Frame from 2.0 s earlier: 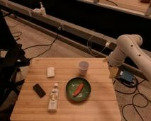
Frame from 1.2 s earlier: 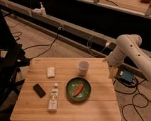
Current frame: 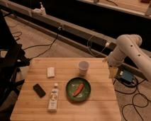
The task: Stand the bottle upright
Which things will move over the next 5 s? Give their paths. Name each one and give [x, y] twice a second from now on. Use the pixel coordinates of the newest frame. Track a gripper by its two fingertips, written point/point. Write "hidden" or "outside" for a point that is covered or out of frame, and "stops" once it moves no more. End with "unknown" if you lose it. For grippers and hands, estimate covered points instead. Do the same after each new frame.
robot's right gripper: [110, 78]/[104, 63] [108, 74]/[101, 60] [96, 70]/[86, 57] [82, 73]/[69, 61] [83, 73]/[69, 63] [75, 75]/[61, 67] [67, 80]/[53, 73] [64, 83]/[49, 77] [63, 84]/[48, 78] [60, 88]/[46, 82] [63, 90]/[49, 84]

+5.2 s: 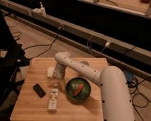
white labelled bottle: [54, 98] [53, 95] [53, 91] [53, 85] [56, 76] [57, 75] [59, 73] [63, 69] [64, 68] [67, 67] [72, 65]
robot's right gripper: [63, 90]/[50, 84] [58, 90]/[52, 87] [57, 84]/[56, 84] [61, 71]/[60, 71] [62, 67]/[61, 66] [62, 67]/[61, 66] [65, 64]/[64, 64] [69, 60]/[68, 59] [69, 59]/[68, 59] [71, 59]/[70, 58] [77, 56]/[76, 56]

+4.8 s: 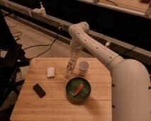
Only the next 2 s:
robot's right gripper: [76, 58]/[75, 57] [77, 56]/[76, 55] [75, 57]/[75, 57] [76, 59]/[70, 57] [79, 63]/[67, 57]

